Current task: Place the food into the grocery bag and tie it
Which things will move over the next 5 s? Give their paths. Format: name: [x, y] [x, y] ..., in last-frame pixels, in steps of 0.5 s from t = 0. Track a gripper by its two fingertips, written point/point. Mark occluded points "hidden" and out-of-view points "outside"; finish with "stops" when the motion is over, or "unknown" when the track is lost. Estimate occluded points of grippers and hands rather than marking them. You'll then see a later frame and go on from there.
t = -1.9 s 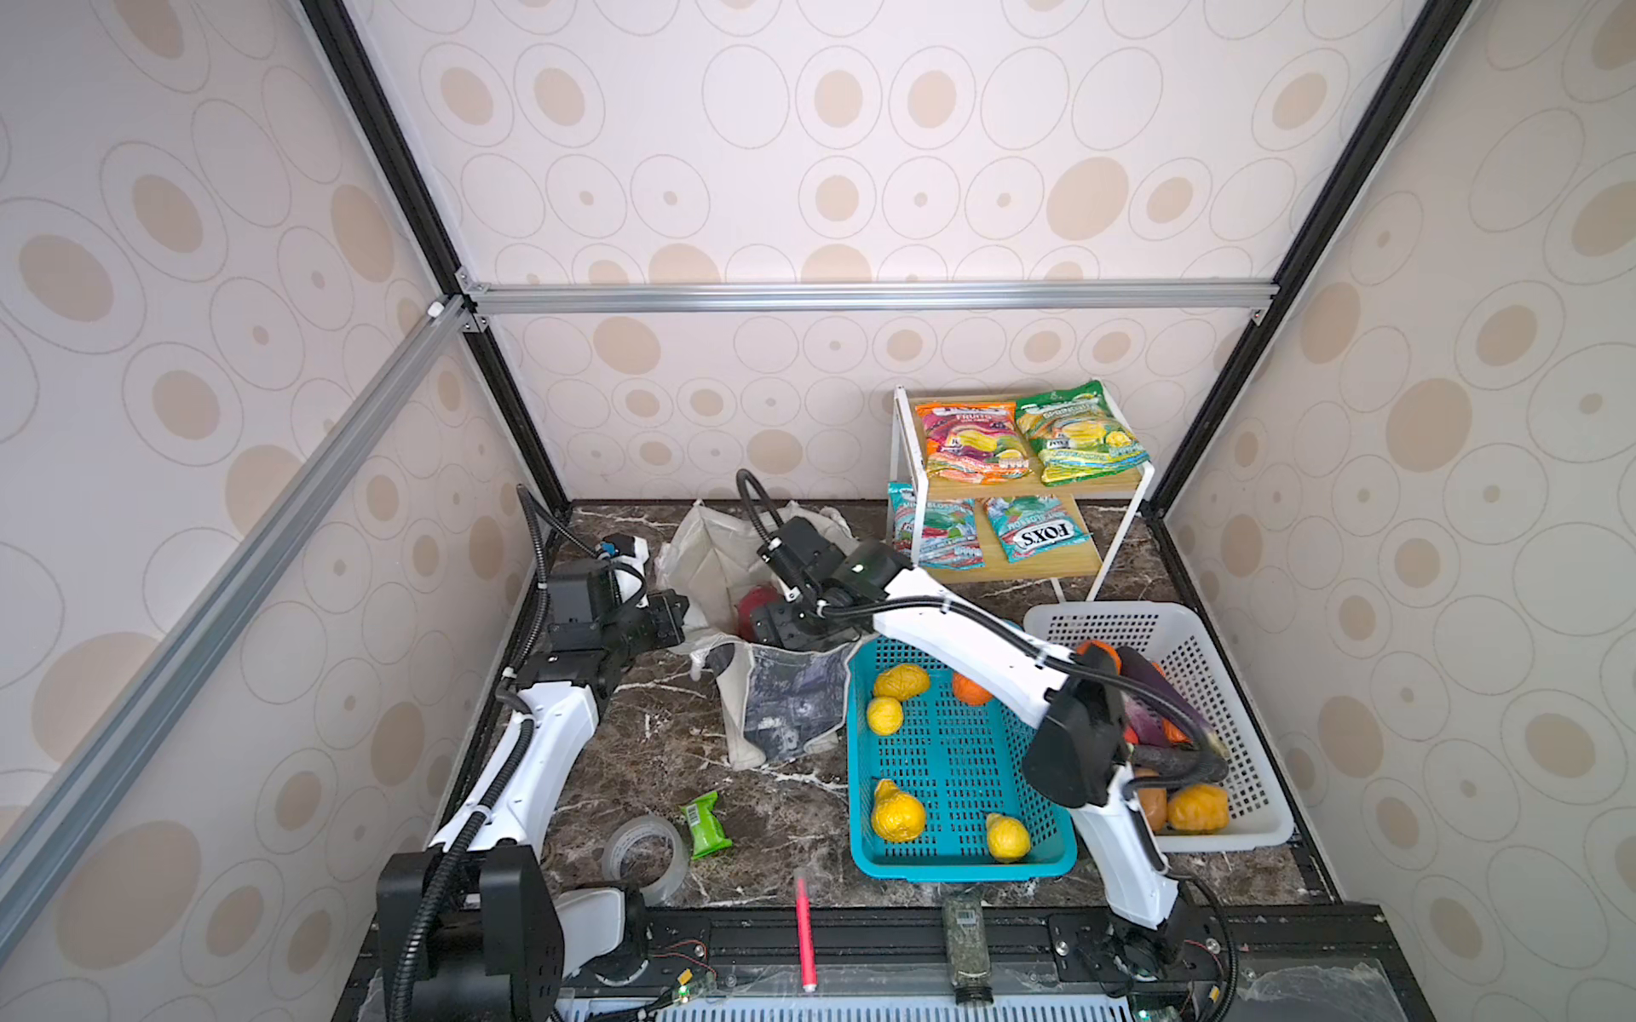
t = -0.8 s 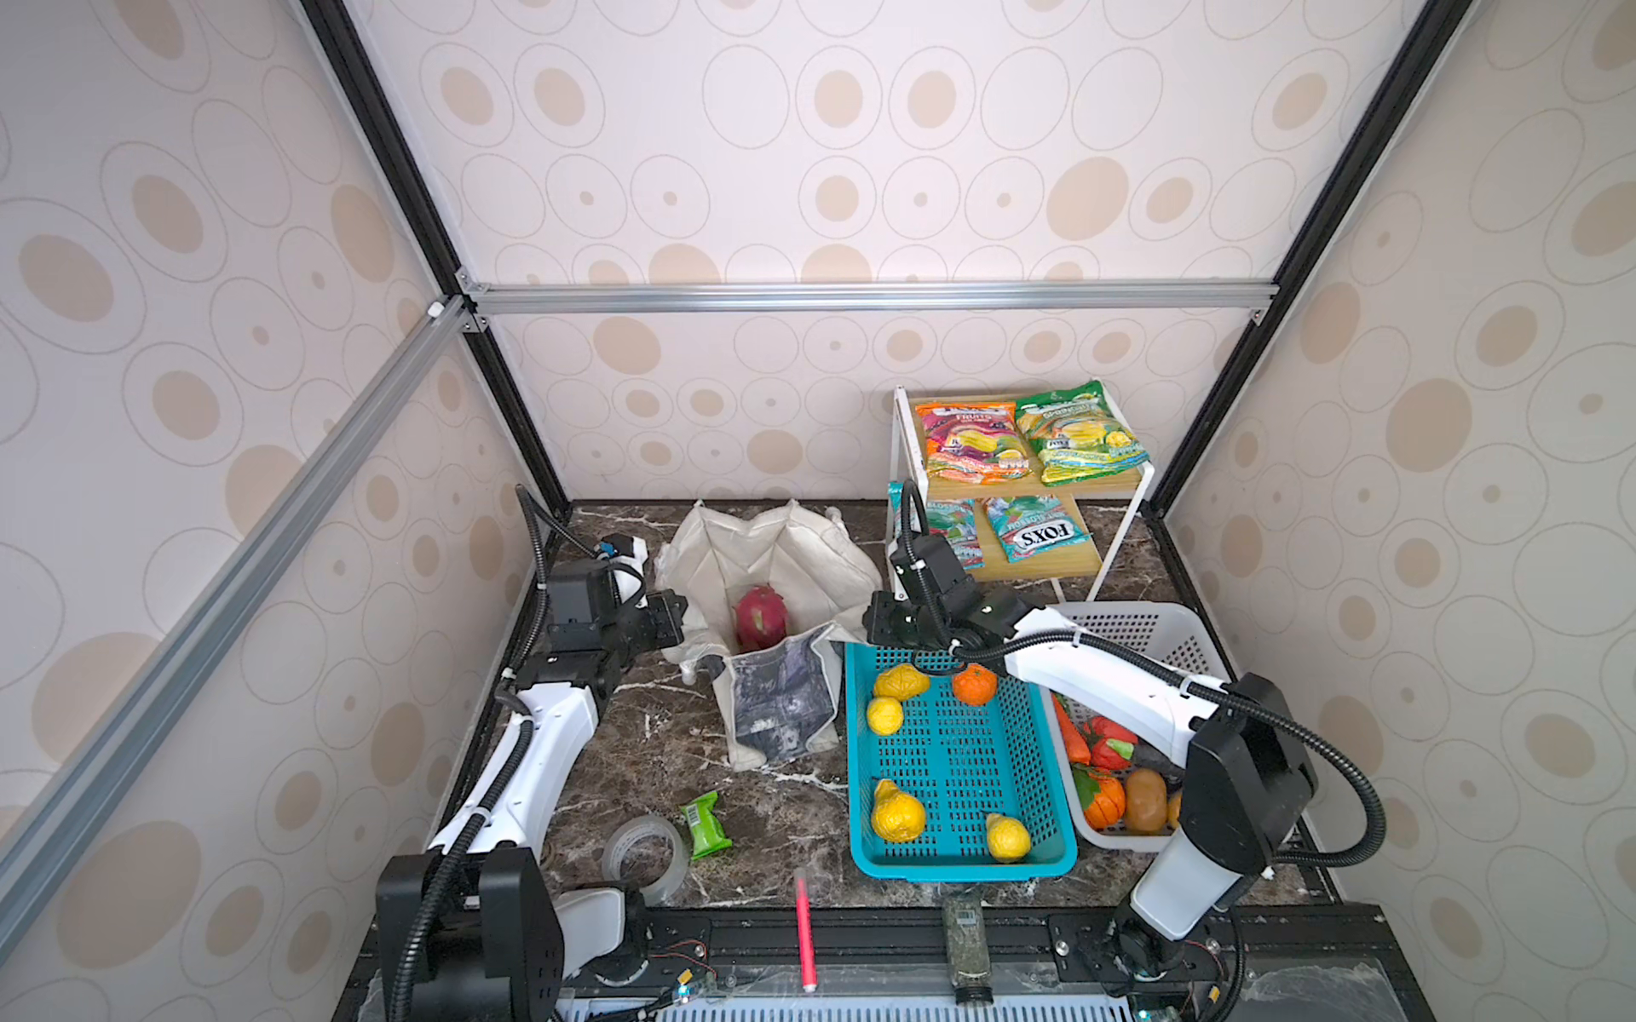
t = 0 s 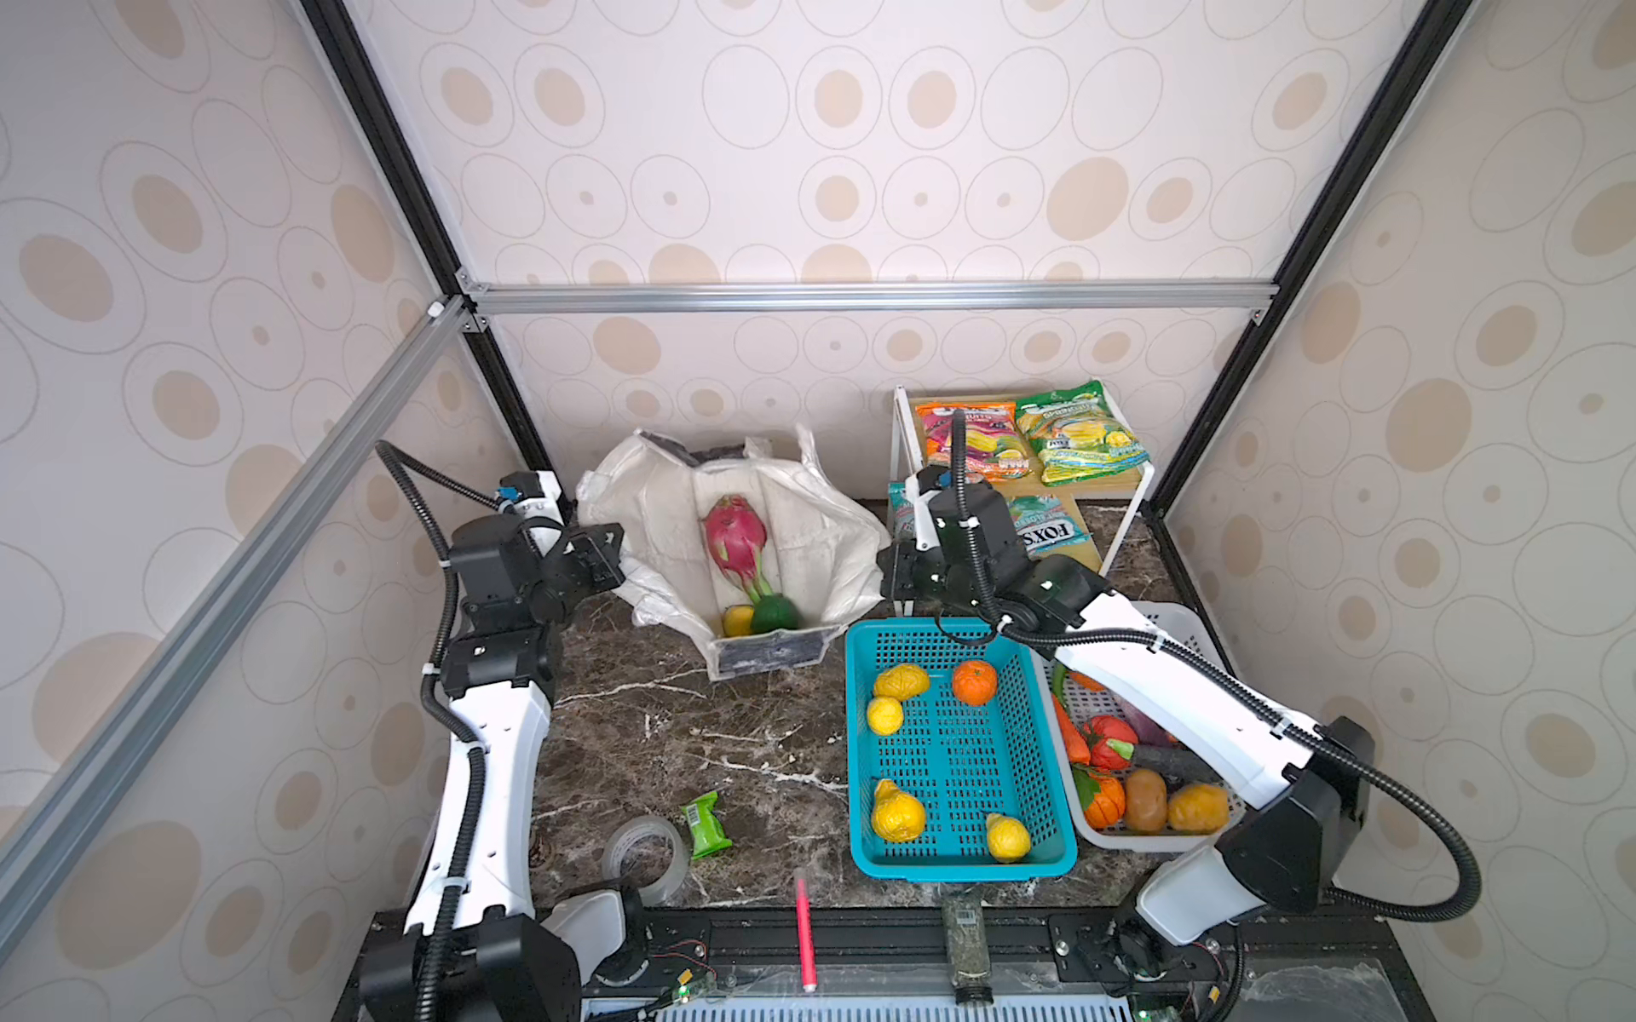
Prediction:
cream cloth grocery bag: [734, 549] [746, 598] [752, 623] stops
pink dragon fruit: [736, 539] [741, 631] hidden [734, 644] stops
orange candy packet: [969, 439] [969, 439] [969, 439] [969, 439] [969, 439] [969, 439] [969, 437] [976, 434] [905, 492] [768, 555] [724, 595]
robot's left gripper: [617, 528]/[617, 528] [654, 566]/[654, 566] [662, 596]/[662, 596] stops
robot's right gripper: [883, 555]/[883, 555] [857, 583]/[857, 583] [856, 528]/[924, 509] [990, 416]/[1057, 421] [994, 445]/[1041, 457] [987, 453]/[1016, 463] [998, 453]/[998, 453] [992, 419]/[992, 419] [912, 467]/[912, 467] [758, 524]/[758, 524] [720, 567]/[720, 567]

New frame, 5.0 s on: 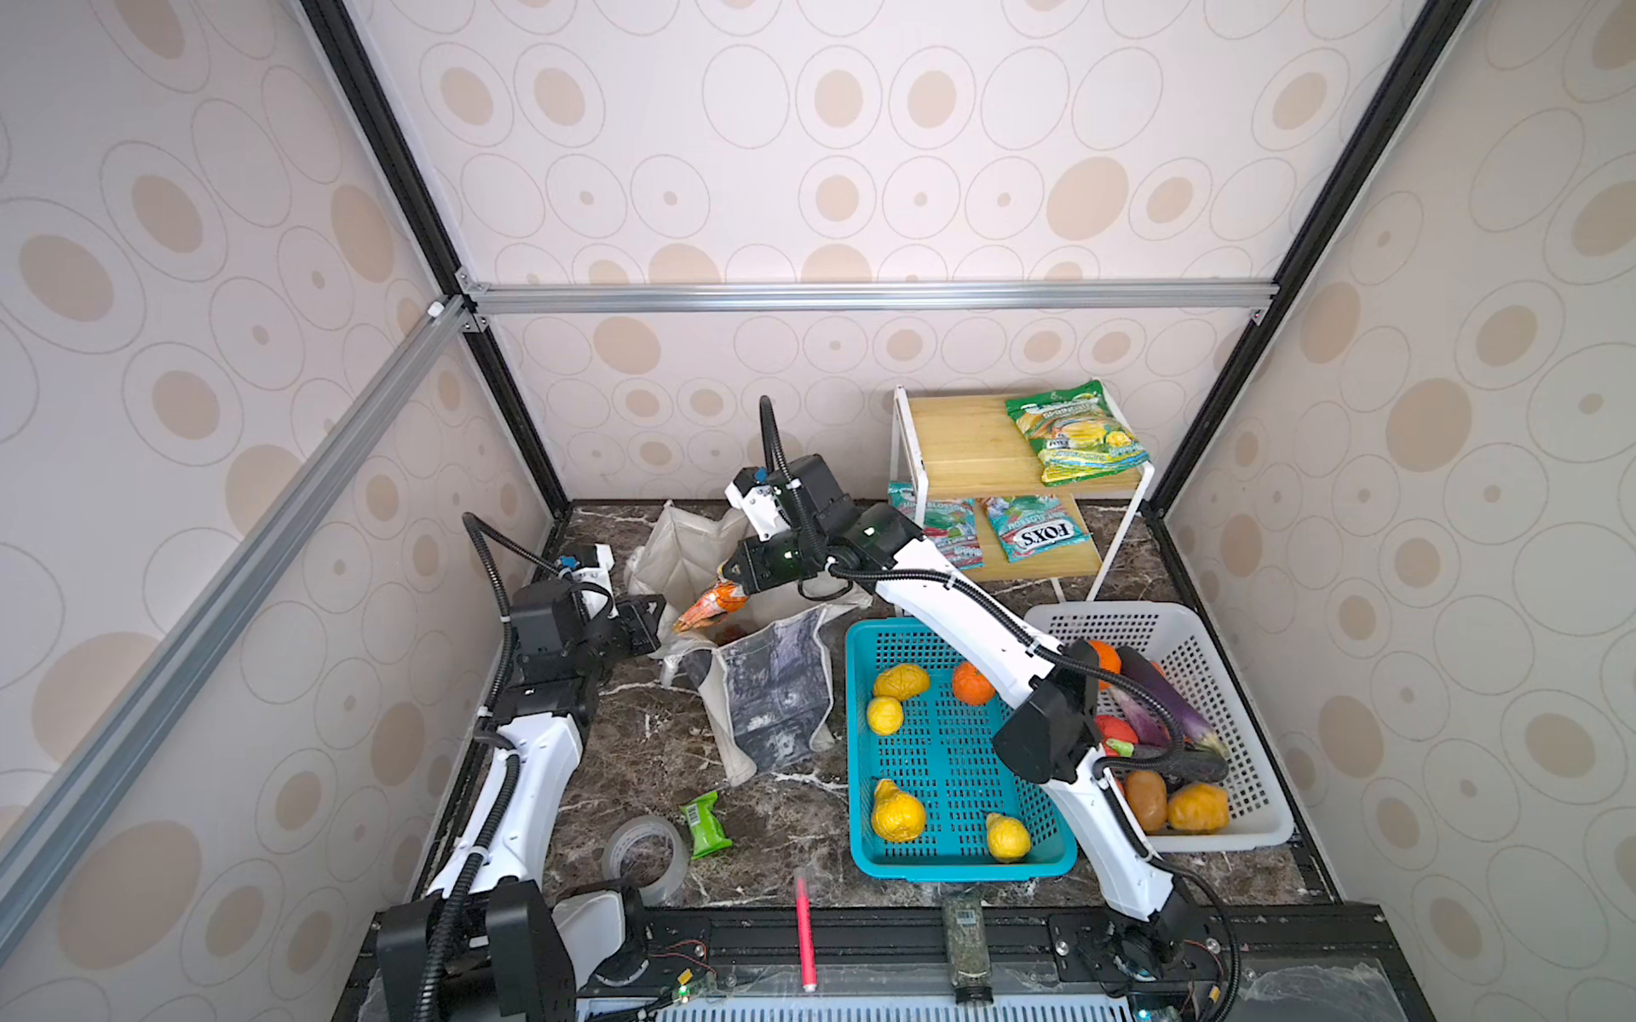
orange candy packet: [721, 598] [740, 617] stops
robot's right gripper: [721, 569]/[721, 569] [767, 612]/[770, 611] [741, 602]/[803, 568] [888, 485]/[968, 456] [1025, 427]/[1104, 422] [1005, 437]/[1074, 436] [1009, 422]/[1079, 425] [1074, 441]/[1119, 454] [1080, 448]/[1129, 465] [1068, 446]/[1105, 459] [1068, 443]/[1105, 457]

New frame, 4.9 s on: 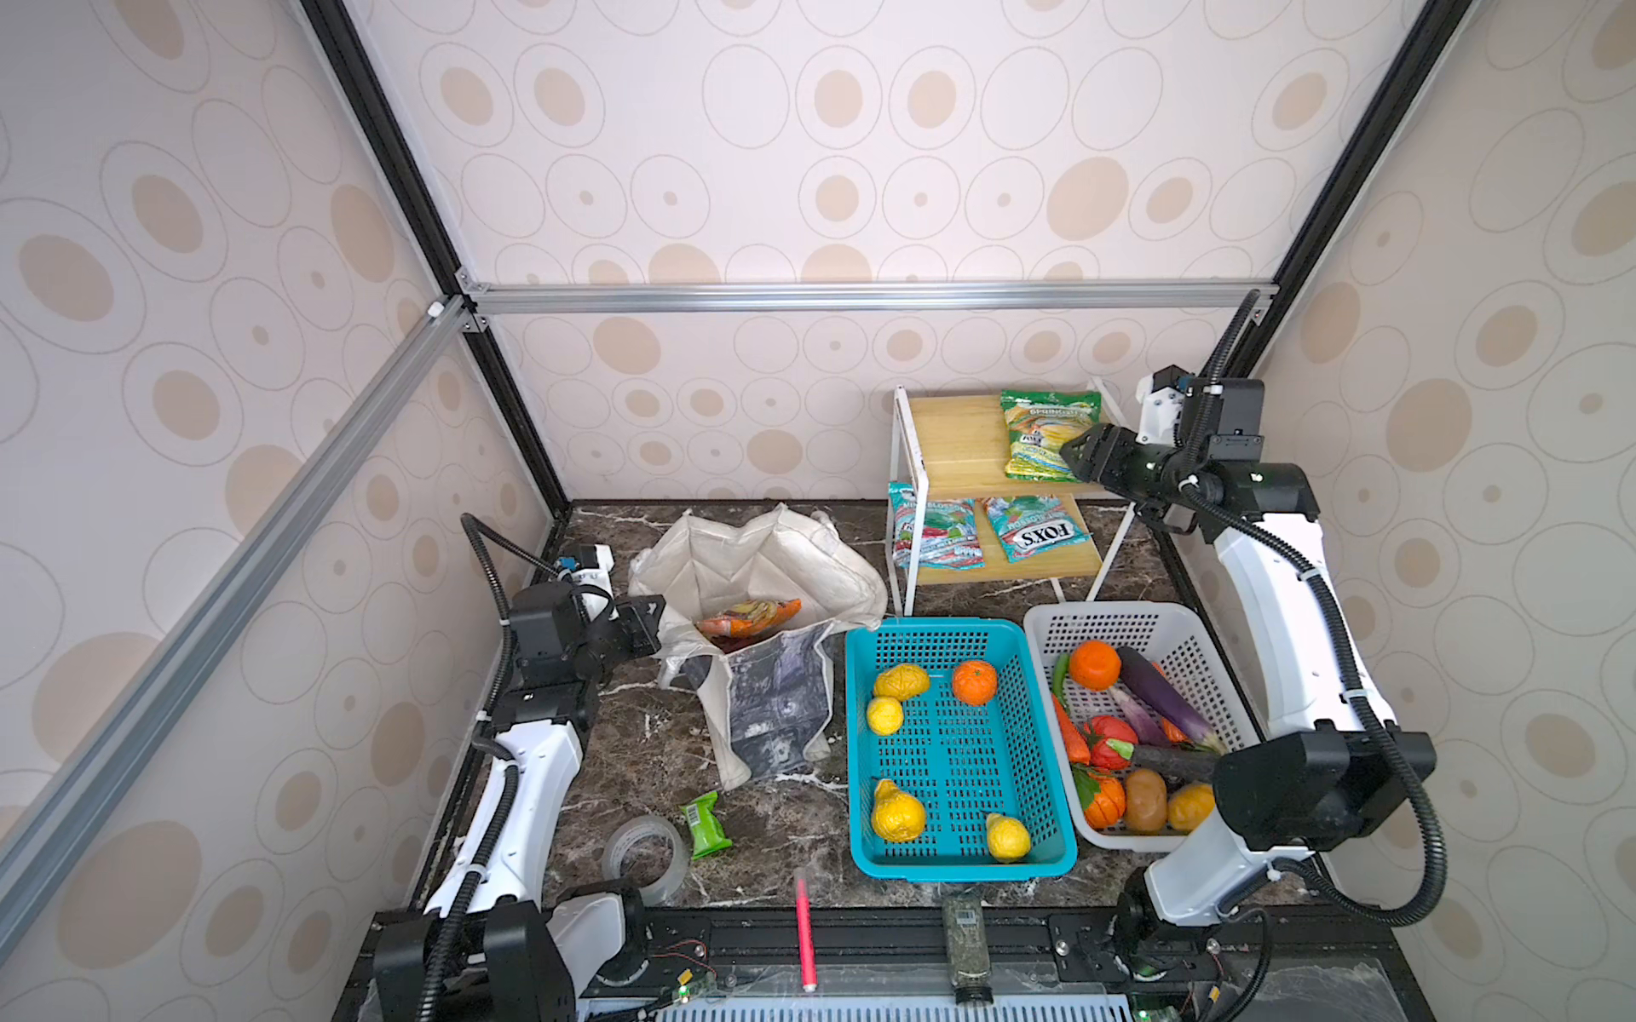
cream cloth grocery bag: [757, 634] [757, 634] [757, 634] [757, 634] [757, 634] [757, 635] [758, 637] [759, 639] [759, 639] [754, 630] [746, 598]
green and yellow candy packet: [1051, 434] [1051, 433] [1051, 432] [993, 444] [797, 527] [752, 568] [753, 594] [754, 621] [750, 625] [743, 626] [732, 618]
robot's left gripper: [663, 598]/[663, 598] [664, 598]/[664, 598] [664, 598]/[664, 598] [665, 598]/[665, 598] [667, 598]/[667, 598] [669, 599]/[669, 599] [669, 597]/[669, 597] [668, 597]/[668, 597] [668, 597]/[668, 597] [670, 593]/[670, 593] [653, 522]/[653, 522]
robot's right gripper: [1067, 443]/[1104, 458] [1082, 447]/[1095, 452] [1081, 438]/[1081, 438] [1014, 422]/[1014, 422] [796, 508]/[796, 508] [741, 606]/[741, 606] [786, 628]/[786, 628] [782, 637]/[835, 612] [863, 601]/[922, 600] [846, 622]/[853, 623] [840, 559]/[840, 559]

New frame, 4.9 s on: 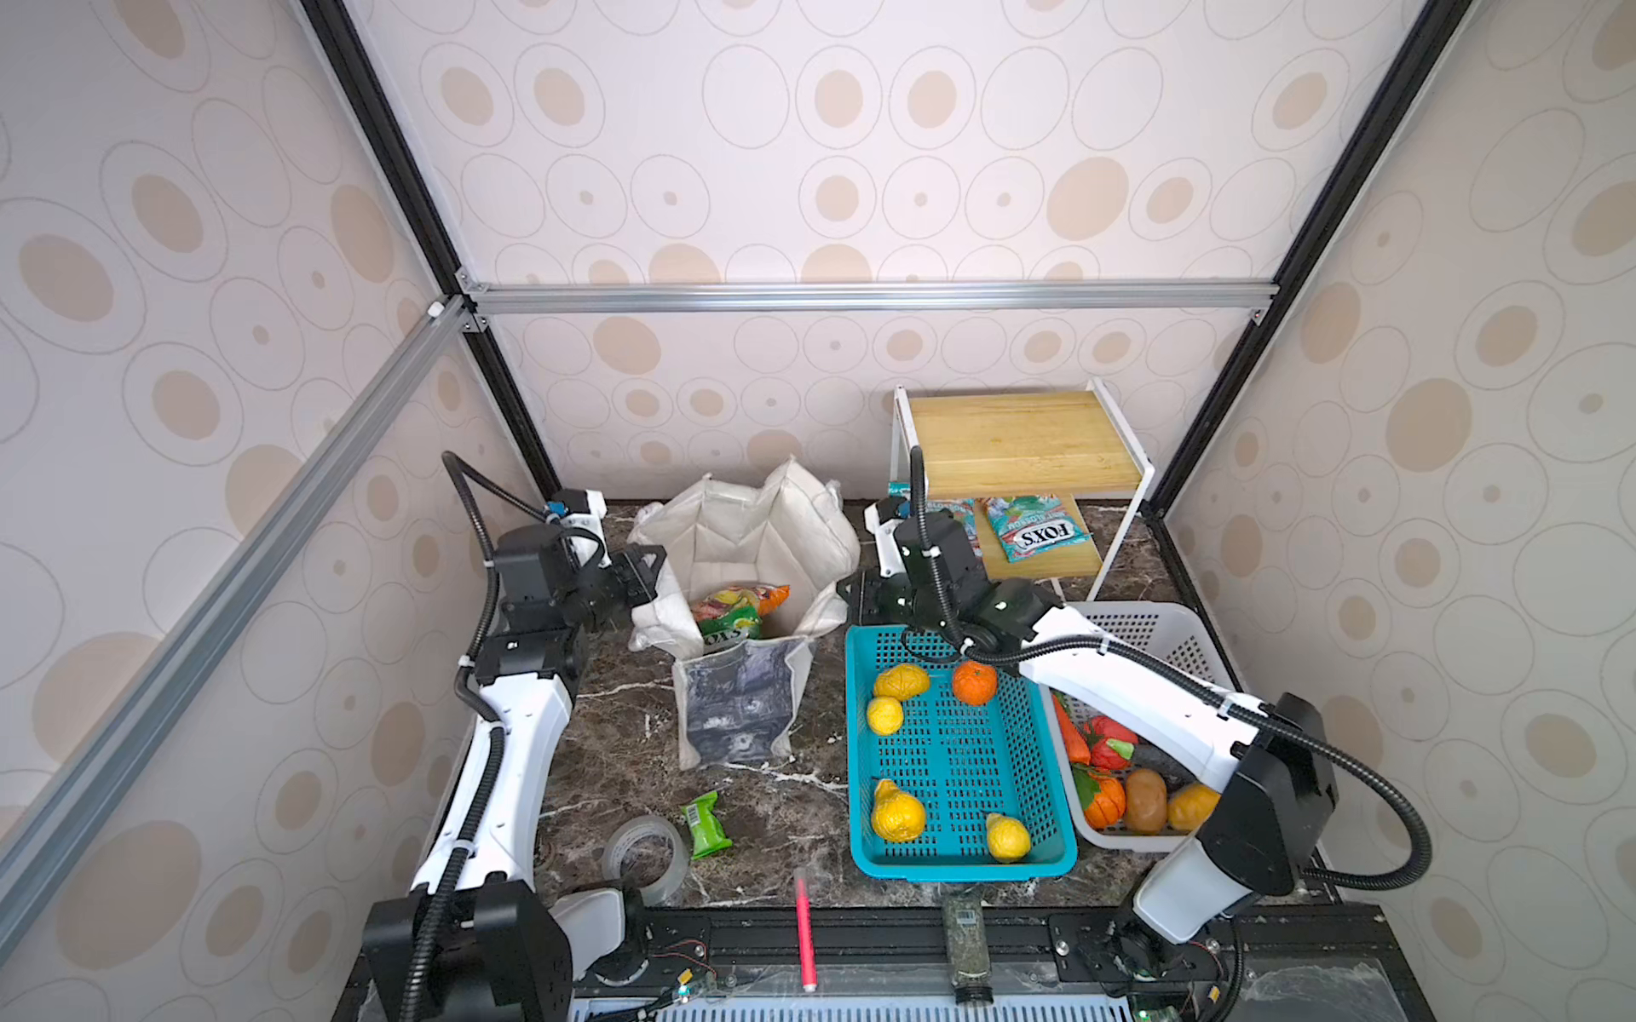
cream cloth grocery bag: [744, 603] [755, 580] [767, 606] [774, 624] stops
orange candy packet: [741, 606] [767, 576] [775, 600] [779, 616] stops
dark eggplant: [1168, 761] [1168, 761] [1168, 761] [1168, 761] [1168, 761] [1168, 761] [1168, 761] [1168, 761] [1168, 761] [1175, 744] [1166, 716]
robot's left gripper: [661, 542]/[661, 542] [676, 525]/[676, 525] [698, 559]/[698, 559] [704, 565]/[704, 565] stops
robot's right gripper: [836, 578]/[836, 578] [851, 549]/[851, 549] [848, 584]/[854, 583] [963, 584]/[1035, 584] [1071, 680]/[1142, 720] [1096, 704]/[1165, 751] [1133, 723]/[1182, 779] [1158, 726]/[1186, 773] [1148, 734]/[1170, 781] [1152, 743]/[1160, 764] [1141, 715]/[1148, 733]

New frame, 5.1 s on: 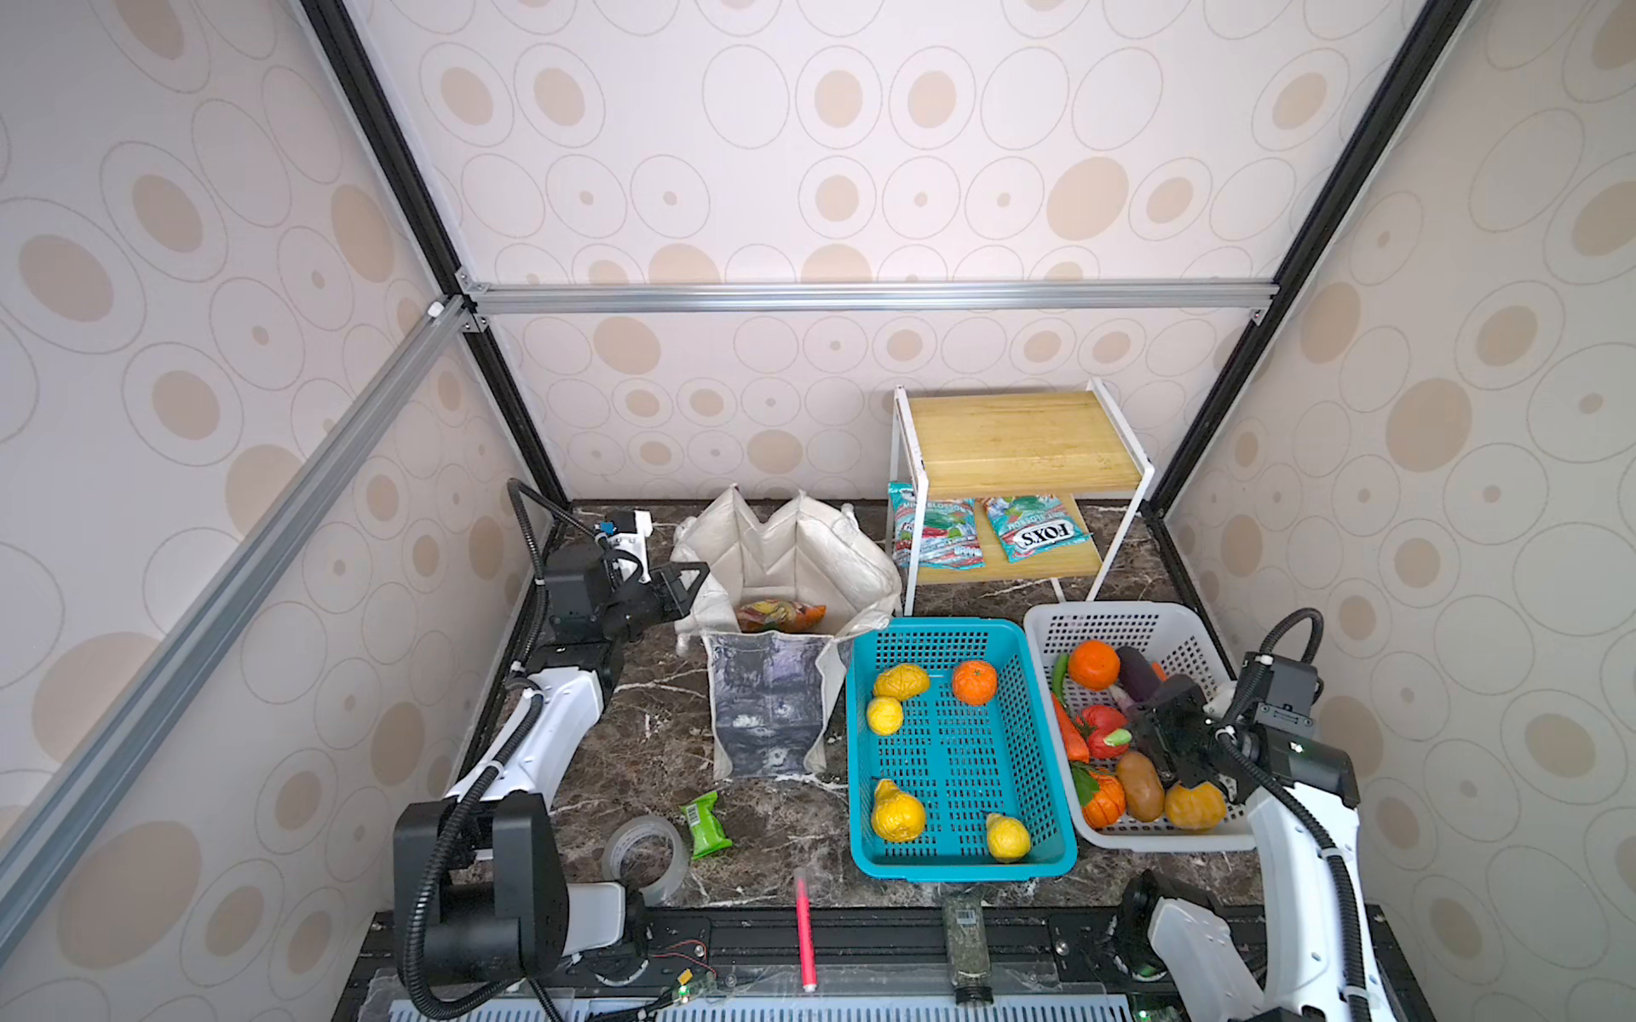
dark eggplant: [1163, 710] [1104, 608] [935, 555] [807, 549] [773, 598] [783, 610] [793, 615] [807, 619] stops
robot's right gripper: [1135, 702]/[1142, 719] [1075, 616]/[1086, 626] [892, 550]/[907, 551] [787, 558]/[803, 555] [773, 634]/[787, 627] [771, 626]/[786, 619] [773, 625]/[819, 606] [875, 594]/[946, 576] [1054, 656]/[1135, 662] [1087, 701]/[1150, 741] [1092, 697]/[1137, 740]

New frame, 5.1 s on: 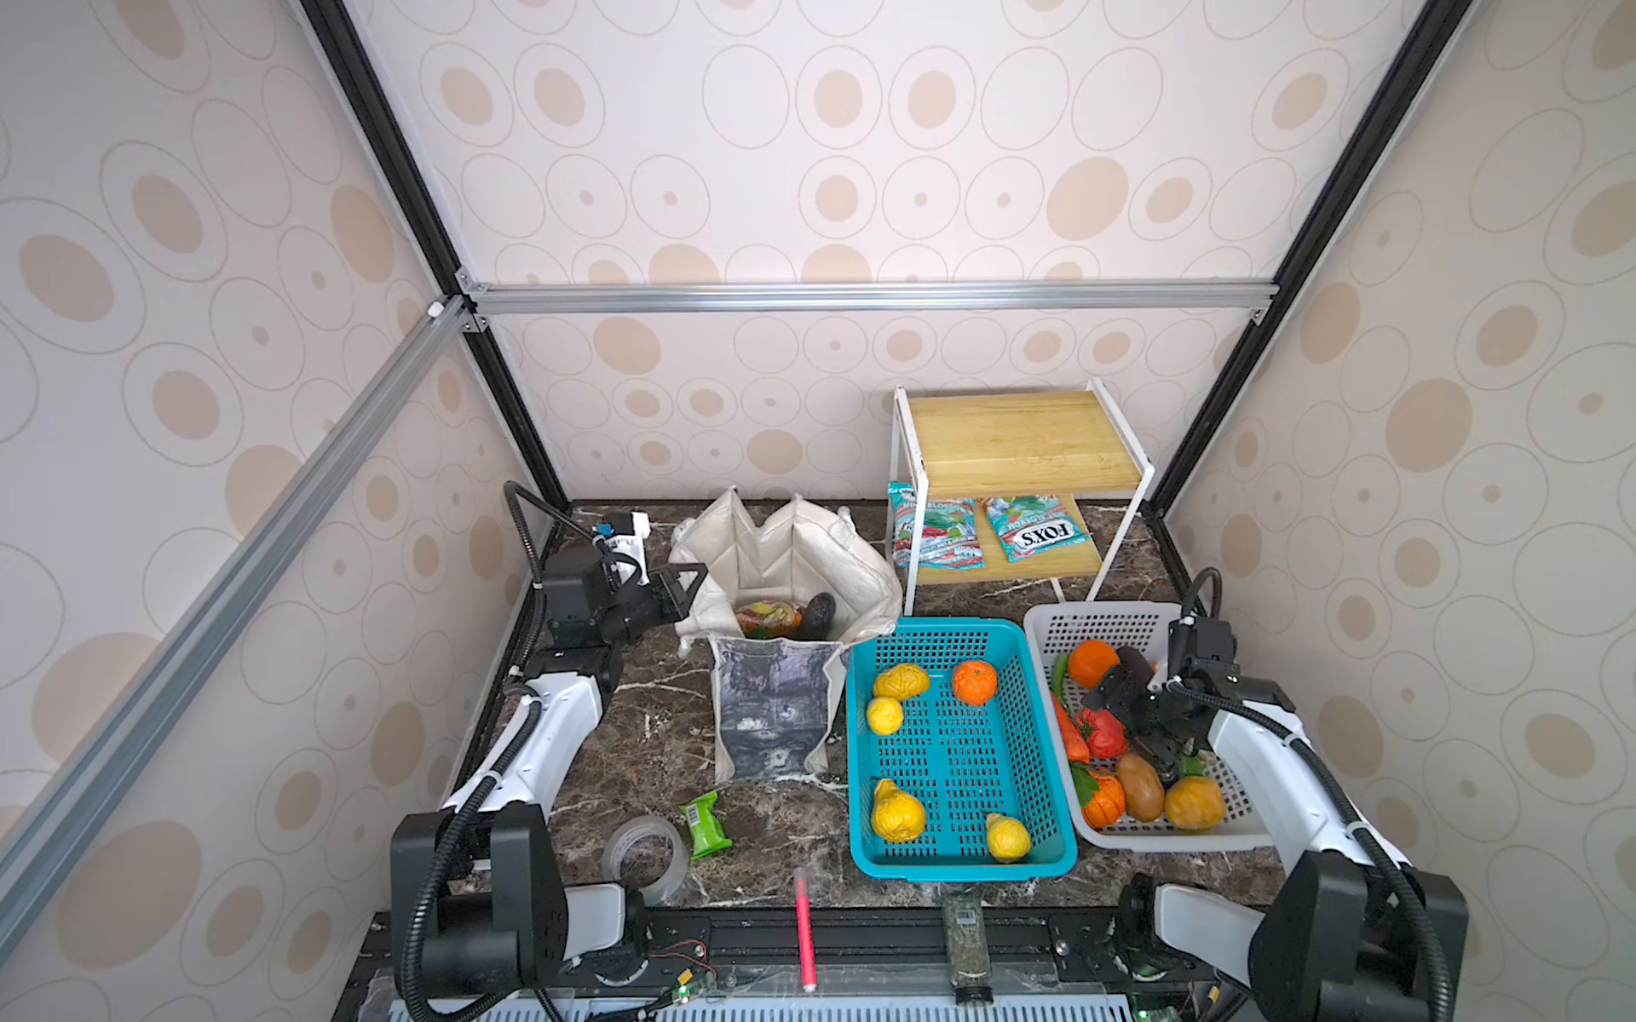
cream cloth grocery bag: [780, 631] [780, 631] [780, 631] [780, 631] [780, 631] [780, 631] [780, 631] [780, 631] [780, 631] [780, 631] [772, 588]
red tomato: [1104, 731] [1104, 728] [1109, 721] [1125, 682] [1074, 603] [874, 549] [815, 598] hidden hidden hidden [808, 644]
robot's left gripper: [708, 569]/[708, 569] [708, 569]/[708, 569] [708, 569]/[708, 569] [708, 568]/[708, 568] [708, 568]/[708, 568] [708, 569]/[708, 569] [709, 568]/[709, 568] [709, 568]/[709, 568] [709, 568]/[709, 567] [709, 567]/[709, 567] [724, 524]/[724, 524]
robot's right gripper: [1087, 694]/[1130, 736] [1075, 702]/[1113, 743] [1082, 695]/[1114, 730] [1106, 658]/[1138, 691] [1045, 600]/[1081, 622] [847, 561]/[887, 564] [778, 613]/[820, 607] [783, 630]/[825, 623] [809, 587]/[874, 577] [872, 616]/[912, 616] [823, 572]/[823, 572]

